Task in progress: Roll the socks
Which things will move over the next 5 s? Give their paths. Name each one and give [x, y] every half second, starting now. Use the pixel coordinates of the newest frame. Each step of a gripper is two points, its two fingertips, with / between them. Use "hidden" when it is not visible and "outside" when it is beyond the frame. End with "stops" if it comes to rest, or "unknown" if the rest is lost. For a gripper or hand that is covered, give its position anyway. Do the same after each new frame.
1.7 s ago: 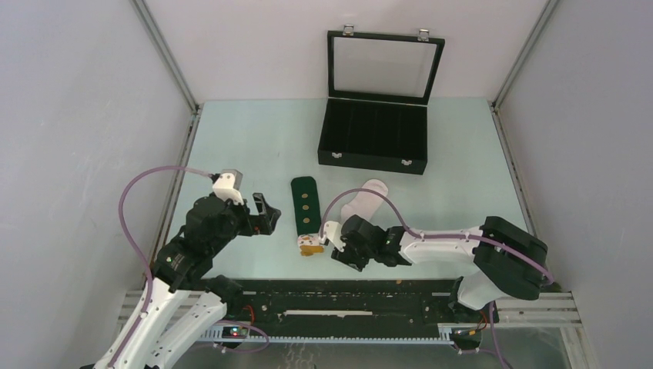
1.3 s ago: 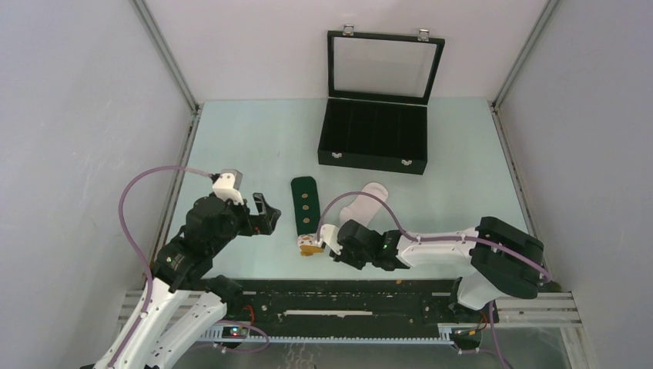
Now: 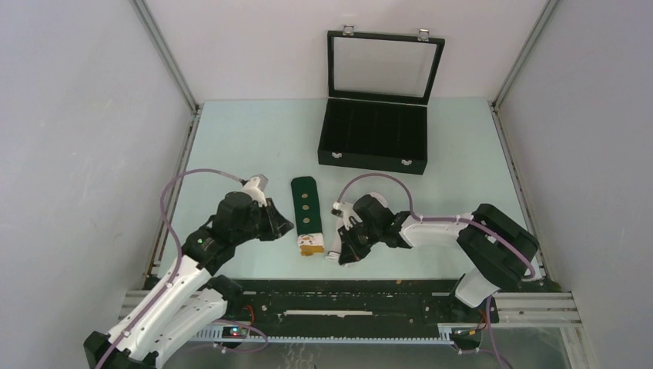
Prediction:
left gripper: [288, 222]/[293, 226] [306, 235]/[310, 235] [320, 249]/[324, 247] [328, 252]/[332, 250] [332, 253]/[336, 251] stops
right gripper: [339, 261]/[343, 264] [341, 262]/[344, 265] [342, 262]/[345, 265] [342, 262]/[345, 265] [342, 262]/[345, 265] [342, 261]/[345, 264] [343, 259]/[347, 262] [347, 250]/[351, 254] [348, 250]/[352, 254] [345, 261]/[349, 266] [341, 269]/[345, 275]

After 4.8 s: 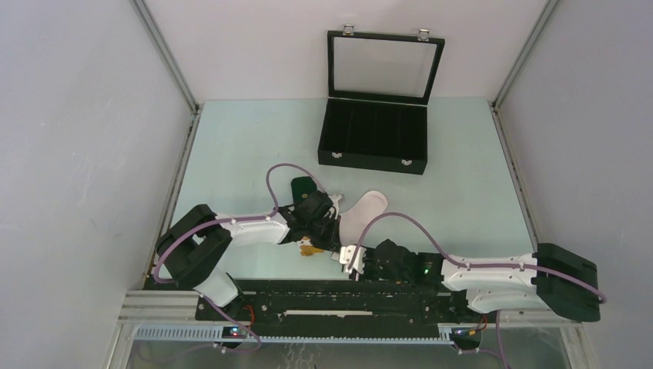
left gripper: [336, 252]/[340, 250] [336, 252]/[340, 250] [337, 252]/[341, 250] [332, 249]/[337, 247] [321, 246]/[326, 244] [319, 246]/[324, 244] [325, 249]/[330, 247] [329, 252]/[334, 250] [333, 253]/[337, 251] stops
right gripper: [343, 267]/[347, 273] [339, 272]/[342, 278] [335, 277]/[338, 282] [332, 272]/[336, 277] [335, 266]/[339, 271] [337, 262]/[341, 267] [339, 260]/[343, 264] [340, 259]/[344, 264] [341, 259]/[345, 263] [345, 252]/[349, 256] [351, 237]/[357, 243]

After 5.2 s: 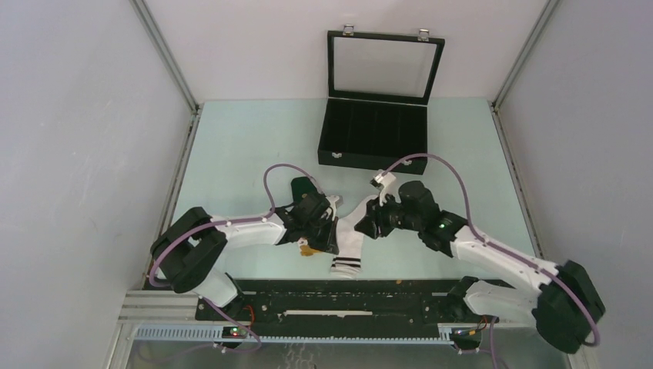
left gripper: [335, 254]/[339, 252] [332, 251]/[337, 249] [327, 249]/[333, 247] [312, 243]/[318, 239] [309, 236]/[315, 232] [316, 250]/[322, 247] [321, 264]/[326, 262] [327, 266]/[332, 264] [328, 266]/[332, 264] [318, 260]/[323, 257] [309, 252]/[314, 248]
right gripper: [354, 226]/[362, 233] [353, 238]/[366, 246] [356, 244]/[372, 254] [371, 233]/[385, 252] [375, 250]/[386, 264] [372, 268]/[381, 276] [367, 272]/[374, 278] [359, 274]/[364, 279] [358, 274]/[363, 279] [350, 273]/[358, 282] [343, 272]/[357, 286]

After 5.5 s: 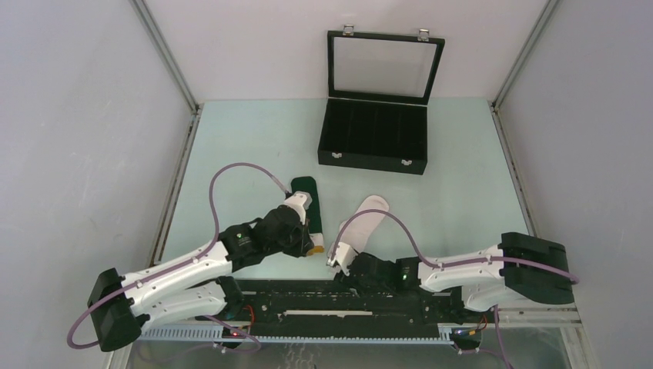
left gripper: [308, 251]/[313, 247] [308, 251]/[313, 247] [308, 251]/[313, 247] [311, 254]/[317, 250] [325, 255]/[330, 252] [334, 256]/[339, 254] [335, 260]/[340, 258] stops
right gripper: [336, 276]/[348, 286] [336, 279]/[343, 286] [336, 283]/[342, 289] [345, 268]/[350, 273] [346, 263]/[351, 267] [344, 266]/[348, 269] [344, 266]/[348, 269] [344, 264]/[348, 267] [346, 252]/[352, 256] [347, 238]/[359, 247] [343, 253]/[352, 261]

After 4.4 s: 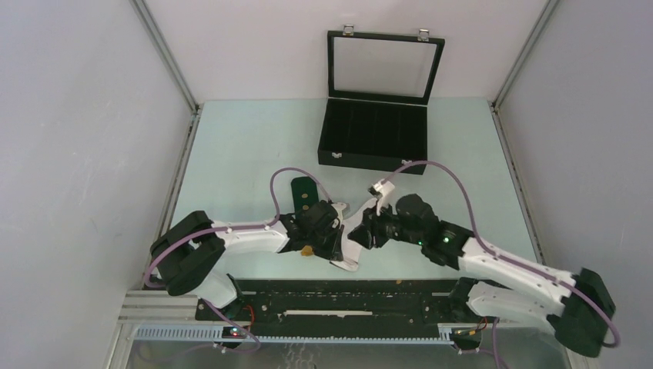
left gripper: [339, 261]/[343, 259] [338, 261]/[342, 259] [338, 261]/[342, 259] [337, 261]/[341, 259] [337, 258]/[342, 255] [330, 251]/[335, 248] [315, 253]/[320, 250] [319, 248]/[324, 245] [325, 253]/[330, 251] [330, 258]/[335, 256] [333, 260]/[337, 258]
right gripper: [348, 235]/[360, 246] [343, 251]/[353, 259] [339, 267]/[345, 273] [334, 280]/[338, 285] [331, 275]/[335, 280] [330, 270]/[335, 275] [333, 264]/[338, 268] [339, 262]/[343, 266] stops

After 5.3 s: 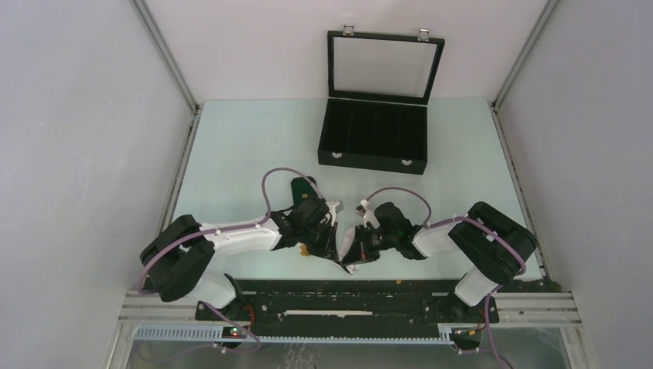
left gripper: [335, 261]/[339, 259] [338, 258]/[342, 256] [337, 257]/[341, 255] [336, 256]/[340, 254] [335, 255]/[340, 253] [334, 254]/[339, 252] [335, 252]/[340, 250] [339, 248]/[344, 246] stops

